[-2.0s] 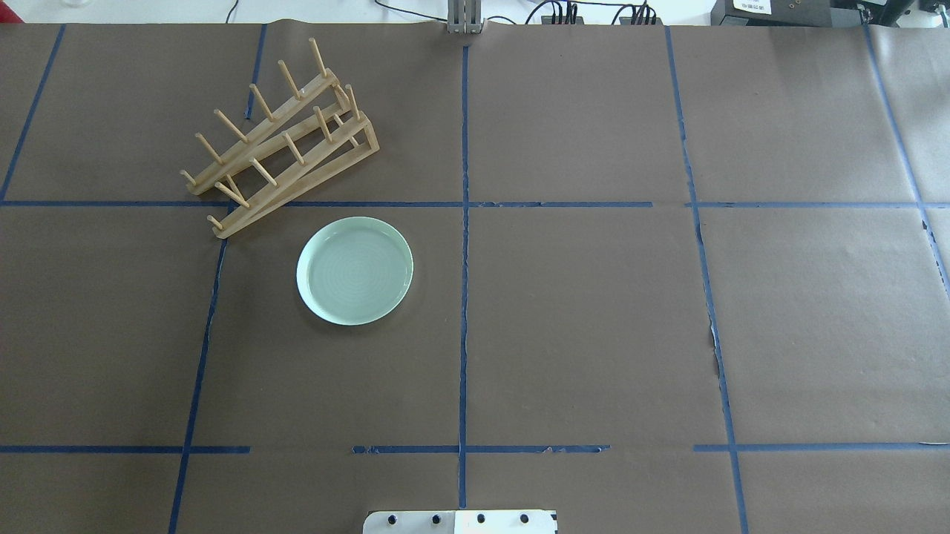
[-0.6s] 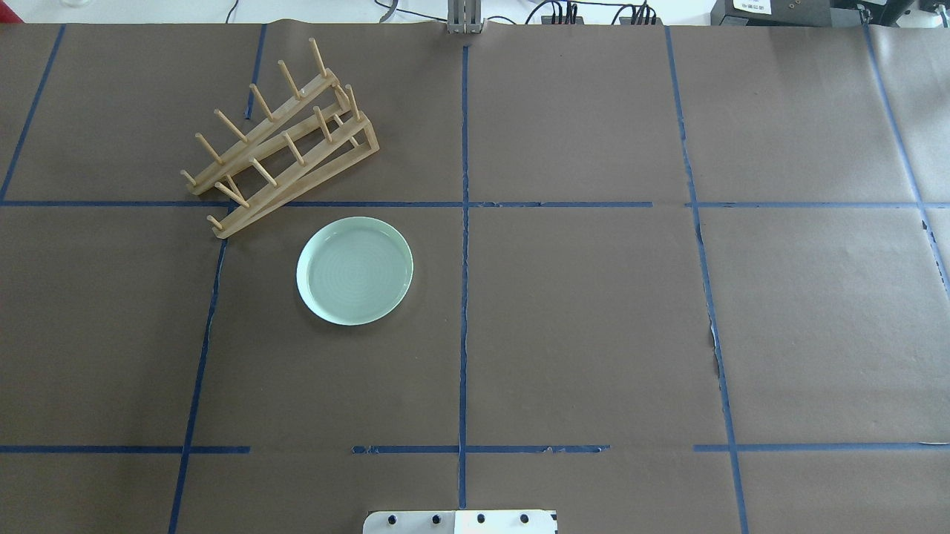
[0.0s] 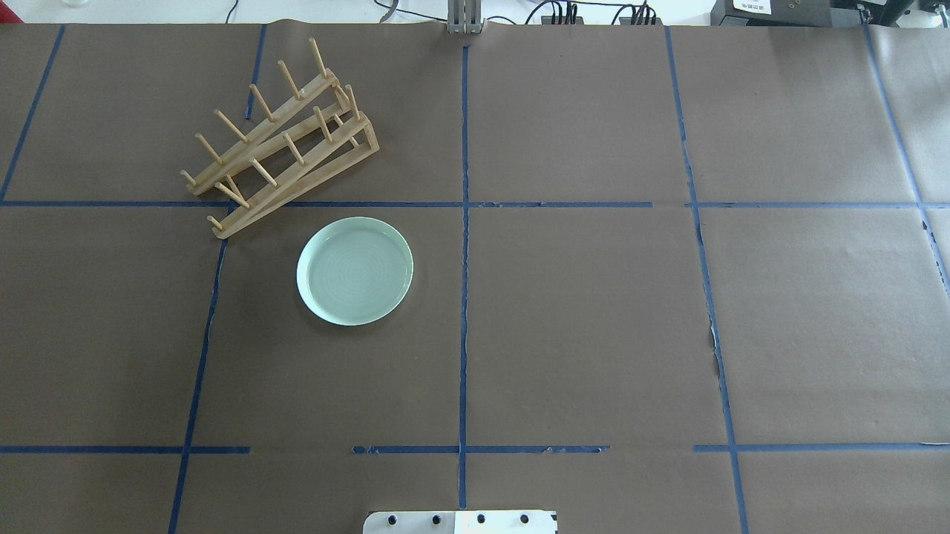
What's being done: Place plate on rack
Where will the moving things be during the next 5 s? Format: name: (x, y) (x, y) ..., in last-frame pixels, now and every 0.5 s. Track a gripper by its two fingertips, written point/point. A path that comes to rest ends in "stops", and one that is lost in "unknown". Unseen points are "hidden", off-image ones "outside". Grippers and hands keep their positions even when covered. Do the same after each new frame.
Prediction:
pale green plate: (355, 270) (355, 270) (355, 270) (355, 270) (355, 270) (355, 270) (355, 270) (353, 268) (372, 225) (388, 134) (361, 61)
robot's left gripper: outside (139, 217)/(198, 200) (289, 261)/(350, 246) (354, 265)/(411, 256) (371, 280)/(422, 274) (382, 275)/(419, 271) (387, 270)/(419, 266) (405, 265)/(406, 264) (418, 207)/(420, 207) (423, 84)/(424, 82) outside

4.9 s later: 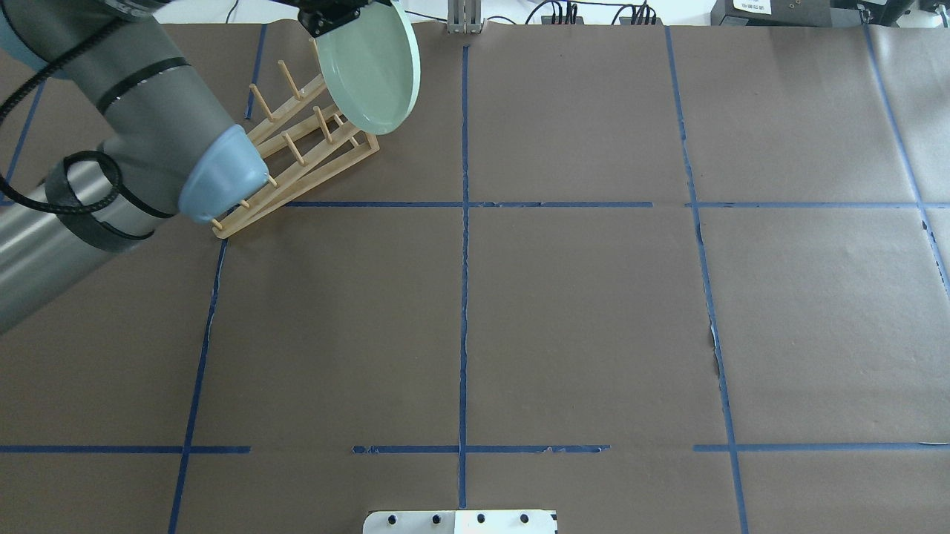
pale green plate: (367, 65) (314, 25) (300, 20) (298, 31) (305, 53) (316, 69) stops
robot's left gripper: outside outside outside outside (301, 5)/(302, 4) (315, 27)/(316, 26) (314, 32)/(315, 30) (285, 36)/outside (170, 89)/(208, 64) outside/(12, 128) outside

